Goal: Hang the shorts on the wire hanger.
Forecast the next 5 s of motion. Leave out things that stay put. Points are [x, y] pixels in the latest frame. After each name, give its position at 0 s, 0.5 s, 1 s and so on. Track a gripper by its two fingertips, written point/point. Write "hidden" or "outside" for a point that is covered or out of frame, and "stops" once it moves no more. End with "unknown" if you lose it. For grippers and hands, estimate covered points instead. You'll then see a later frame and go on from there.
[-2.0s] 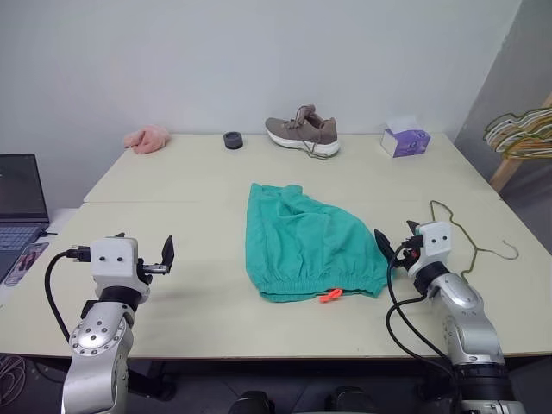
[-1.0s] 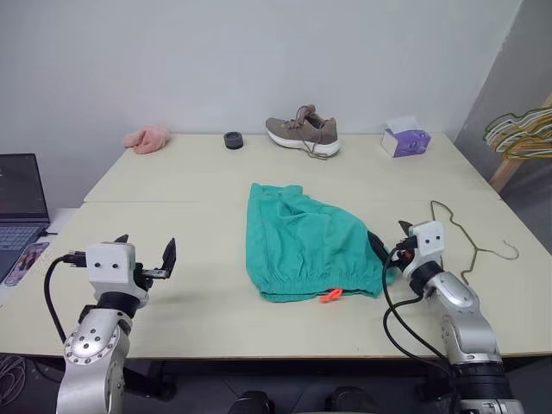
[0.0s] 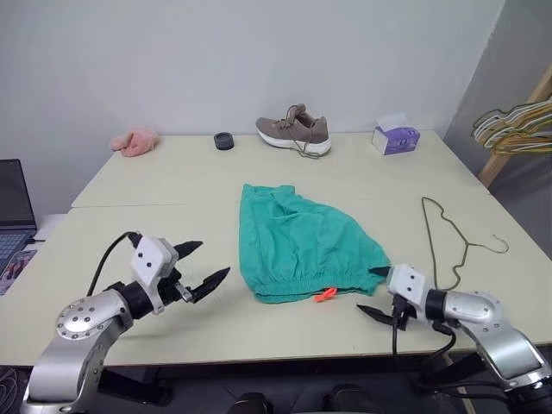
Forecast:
green shorts: [302, 248] [302, 241] [308, 233] [312, 227] [312, 227] [310, 224] [304, 222] [296, 227] [294, 233] [300, 233] [293, 178]
olive wire hanger: [453, 242] [448, 240] [444, 238] [440, 236] [441, 237] [440, 236] [431, 232] [414, 226] [407, 225] [408, 224] [417, 225]
left gripper: [203, 242]/[230, 267] [210, 252]/[234, 280] [201, 256]/[226, 284] [191, 259]/[216, 285] [194, 253]/[218, 280] [201, 244]/[224, 272] [211, 224]/[230, 255] [212, 230]/[225, 257] [217, 243]/[221, 252] [216, 243]/[217, 246] [208, 155]/[209, 159]
right gripper: [356, 304]/[368, 271] [376, 260]/[378, 253] [388, 272]/[379, 246] [373, 304]/[358, 260] [332, 292]/[328, 263] [307, 274]/[310, 262] [315, 253]/[315, 249] [318, 253]/[318, 249] [323, 260]/[323, 256] [345, 241]/[345, 237] [335, 148]/[335, 144]

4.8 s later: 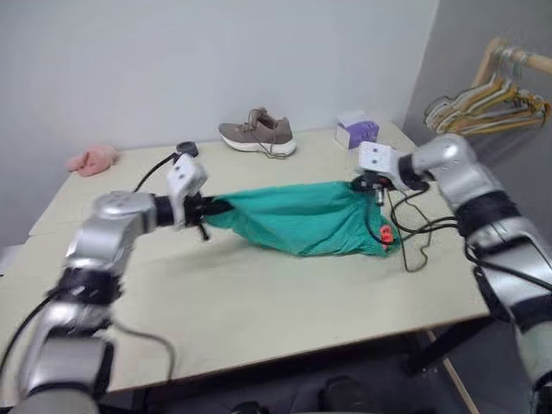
green shorts: [310, 217] [266, 119] [265, 225] [277, 265] [280, 274] [280, 283] [271, 287] [259, 292] stops
olive wire hanger: [419, 226] [414, 224] [420, 229] [426, 232] [428, 233] [430, 234] [418, 231] [401, 227] [392, 223] [359, 214] [307, 212]
left gripper: [232, 205]/[234, 209] [171, 80]/[171, 85] [198, 278]/[199, 282] [213, 341]/[215, 344] [222, 318]/[227, 338] [232, 287]/[241, 329] [250, 242]/[260, 282] [267, 223]/[275, 264] [242, 211]/[256, 244] [218, 203]/[237, 228] [216, 222]/[230, 245]
right gripper: [350, 185]/[350, 182] [312, 91]/[312, 86] [320, 241]/[320, 237] [341, 296]/[342, 293] [354, 285]/[355, 266] [364, 268]/[366, 228] [381, 250]/[395, 223] [400, 255]/[414, 235] [406, 248]/[412, 237] [391, 231]/[393, 228] [355, 217]/[355, 214]

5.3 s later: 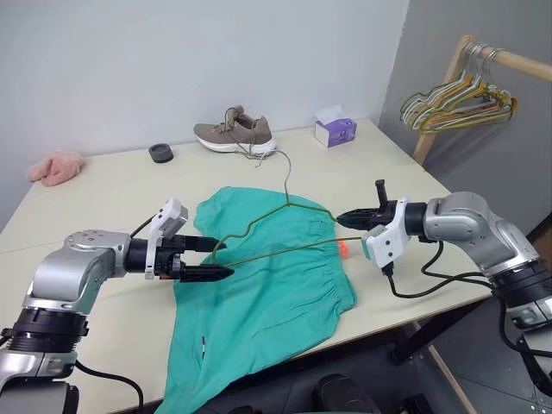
olive wire hanger: [285, 222] [282, 223] [282, 223] [289, 231] [297, 243] [294, 247] [307, 248] [354, 244] [389, 245] [389, 248] [388, 251]
left gripper: [227, 247]/[235, 272] [229, 261]/[233, 274] [230, 266]/[232, 270] [232, 267]/[234, 271] [236, 270]/[237, 274] [238, 268]/[239, 275] [231, 255]/[236, 272] [207, 237]/[219, 259] [214, 234]/[227, 262] stops
right gripper: [336, 221]/[336, 218] [333, 222]/[333, 220] [335, 241]/[332, 220] [339, 262]/[337, 223] [340, 266]/[342, 237] [339, 270]/[340, 264] [350, 279]/[351, 275] [380, 289]/[381, 286] [401, 293]/[403, 290] [401, 298]/[403, 296] [401, 304]/[403, 302]

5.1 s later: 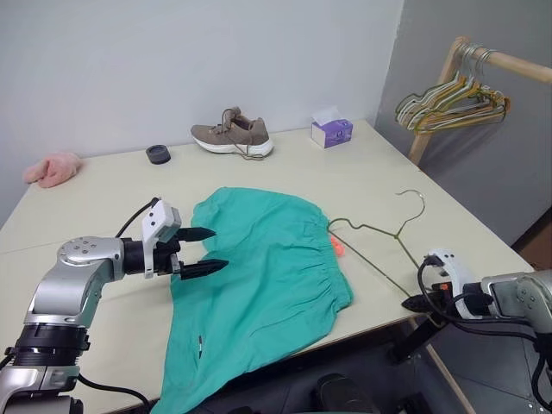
green shorts: [255, 291] [255, 291] [255, 291] [255, 291] [250, 285] [246, 282] [245, 282] [242, 285] [238, 293] [237, 298] [237, 303]
olive wire hanger: [388, 252] [385, 252] [385, 250] [383, 247] [364, 237] [349, 230] [335, 227] [304, 226] [288, 244] [282, 246] [280, 242]
left gripper: [216, 233]/[229, 262] [215, 233]/[229, 262] [214, 233]/[228, 262] [210, 231]/[224, 259] [205, 230]/[221, 256] [202, 227]/[218, 252] [195, 217]/[214, 242] [186, 196]/[207, 224] [217, 219]/[223, 258] [231, 241]/[231, 267] [236, 257]/[236, 260]
right gripper: [401, 305]/[403, 303] [397, 306]/[398, 303] [395, 303]/[397, 301] [393, 302]/[395, 299] [368, 288]/[370, 286] [351, 279]/[353, 276] [345, 272]/[346, 269] [338, 256]/[340, 253] [332, 259]/[332, 255] [329, 257]/[330, 254] [328, 258]/[330, 250]

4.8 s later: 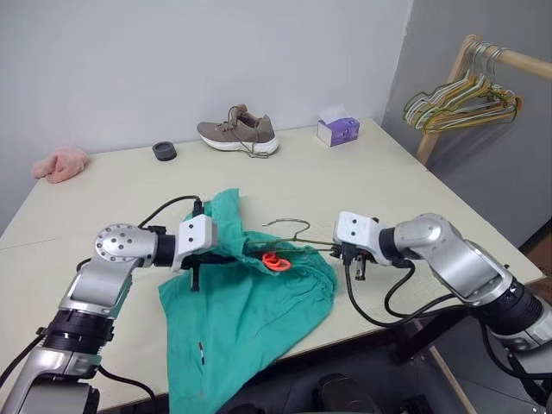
green shorts: [237, 302] [235, 302] [232, 301] [229, 301] [254, 302] [266, 306] [265, 308] [267, 310] [268, 307] [270, 311] [270, 312]
olive wire hanger: [281, 244] [276, 229] [268, 208] [268, 195] [263, 198] [264, 212] [261, 228] [262, 241] [268, 242] [275, 249] [278, 250]
left gripper: [236, 257]/[236, 260] [233, 252]/[233, 255] [229, 243]/[229, 246] [230, 236]/[230, 239] [223, 246]/[223, 249] [214, 260]/[214, 264] [204, 266]/[204, 269] [203, 274]/[203, 278] [215, 277]/[215, 280] [222, 282]/[222, 285] [226, 282]/[226, 286]
right gripper: [329, 254]/[330, 250] [322, 265]/[327, 250] [311, 277]/[323, 251] [295, 279]/[297, 276] [329, 254]/[329, 252] [330, 243]/[330, 241] [330, 249]/[330, 246] [333, 254]/[333, 251] [327, 254]/[328, 245] [337, 266]/[338, 241] [336, 272]/[337, 255]

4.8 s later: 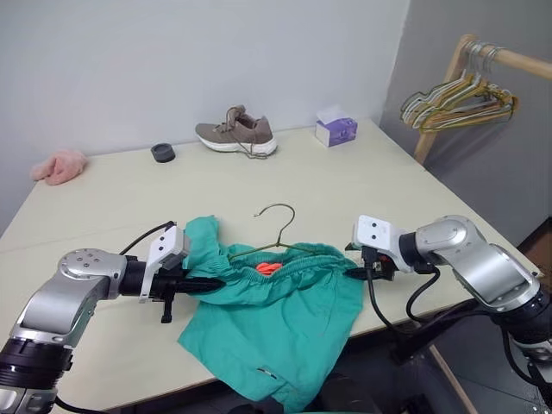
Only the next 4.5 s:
green shorts: [271, 312] [269, 311] [286, 303] [303, 295] [408, 264] [503, 226] [516, 226] [523, 226] [526, 226] [529, 229]
olive wire hanger: [278, 250] [279, 250] [306, 238] [334, 227] hidden hidden hidden hidden hidden hidden
left gripper: [226, 282]/[226, 285] [226, 283]/[226, 286] [212, 254]/[220, 266] [198, 225]/[215, 245] [273, 213]/[288, 245] [334, 195]/[349, 237] [365, 177]/[381, 224] [384, 169]/[399, 219] [390, 171]/[405, 222] [386, 176]/[400, 226]
right gripper: [343, 273]/[345, 248] [324, 269]/[325, 266] [345, 271]/[346, 268] [367, 273]/[367, 270] outside outside outside outside outside outside

